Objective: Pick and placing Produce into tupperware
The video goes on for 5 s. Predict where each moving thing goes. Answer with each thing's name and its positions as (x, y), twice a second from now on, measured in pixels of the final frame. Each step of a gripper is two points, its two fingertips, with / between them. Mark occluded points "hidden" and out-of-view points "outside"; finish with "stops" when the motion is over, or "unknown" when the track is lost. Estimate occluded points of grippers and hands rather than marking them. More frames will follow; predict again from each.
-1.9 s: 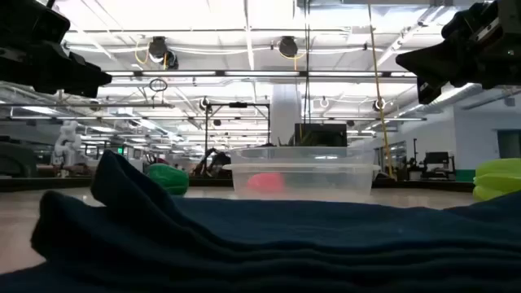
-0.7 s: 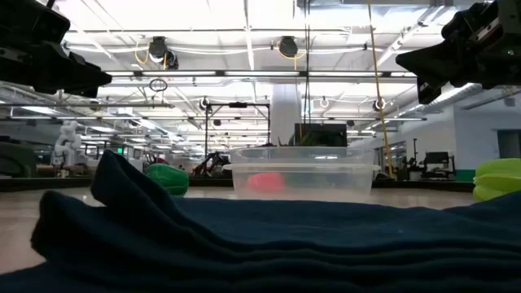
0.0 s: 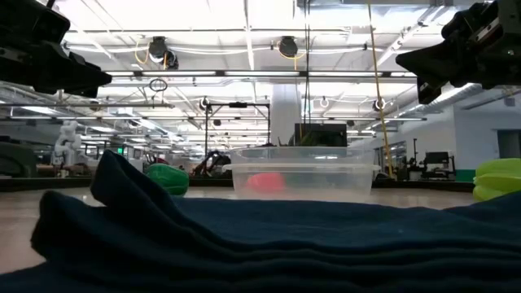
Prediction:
robot's left gripper: (109, 79)/(106, 78) (109, 79)/(106, 78) (112, 63)/(109, 62) (113, 56)/(110, 55) (113, 52)/(111, 50) (126, 34)/(125, 33) (159, 39)/(158, 38) (169, 38)/(168, 37) (175, 33)/(175, 32) (194, 26)/(193, 25) (197, 45)/(196, 44)

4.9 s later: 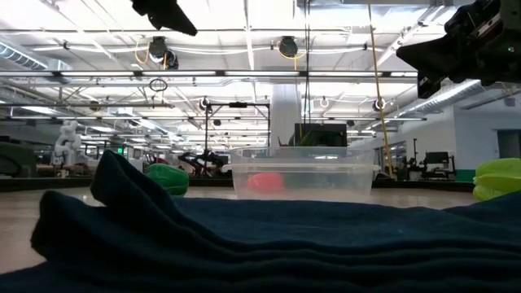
robot's left gripper: (197, 36)/(196, 35) (196, 61)/(196, 60) (195, 68)/(194, 67) (191, 81)/(191, 80) (196, 81)/(195, 79) (197, 83)/(191, 72) (199, 86)/(191, 68) (186, 119)/(174, 100) (185, 141)/(175, 123) (182, 158)/(170, 142) (186, 162)/(175, 149)

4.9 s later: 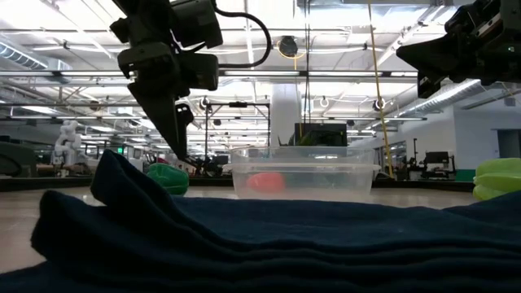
robot's left gripper: (186, 159)/(176, 145) (181, 172)/(170, 162) (173, 190)/(161, 183) (180, 191)/(169, 186) (181, 190)/(171, 185) (184, 185)/(176, 182) (175, 184)/(165, 179) (177, 184)/(167, 180) (181, 182)/(171, 179) (181, 182)/(171, 179) (187, 180)/(177, 178)

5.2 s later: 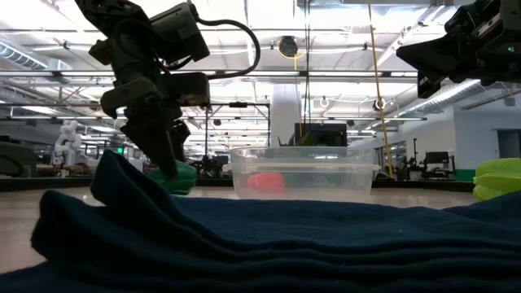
green toy bell pepper: (174, 177) (192, 147) (206, 116) (222, 101) (249, 115) (279, 135) (292, 138) (289, 149) (288, 160) (286, 171) (282, 178)
robot's left gripper: (187, 181)/(177, 178) (203, 151)/(194, 148) (220, 117)/(212, 111) (231, 101)/(223, 93) (258, 119)/(252, 112) (292, 137)/(287, 134) (301, 139)/(296, 136) (295, 149)/(294, 149) (294, 152)/(294, 152) (292, 173)/(291, 176) (291, 179)/(290, 182)

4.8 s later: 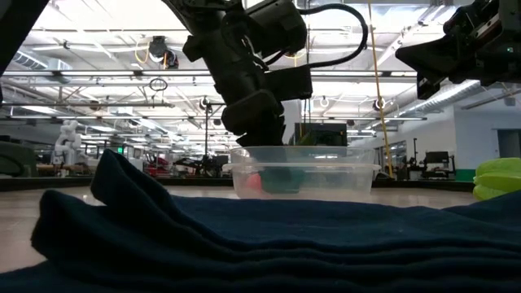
robot's left gripper: (291, 178)/(290, 182) (291, 179)/(290, 181) (289, 180)/(288, 182) (289, 179)/(287, 184) (289, 180)/(286, 185) (290, 174)/(287, 178) (292, 152)/(287, 154) (292, 140)/(286, 141) (289, 140)/(288, 141) (276, 118)/(276, 118) (259, 11)/(259, 11)

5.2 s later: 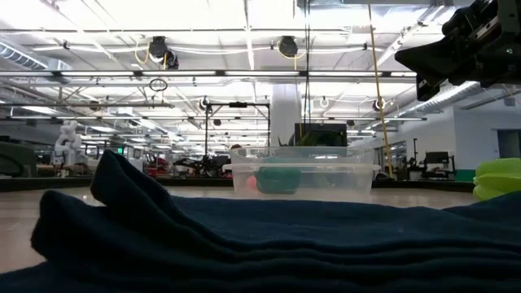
robot's left gripper: outside outside outside outside (166, 21)/(166, 21) (153, 48)/(153, 48) (142, 55)/(142, 55) (138, 64)/(138, 64) (136, 81)/(136, 81) stops
robot's right gripper: (395, 71)/(395, 71) (395, 71)/(395, 71) (395, 72)/(395, 72) (395, 72)/(395, 72) (395, 72)/(395, 72) (395, 72)/(395, 72) (394, 72)/(394, 72) (394, 72)/(394, 72) (394, 72)/(394, 72) (394, 72)/(394, 72) (397, 55)/(397, 55)

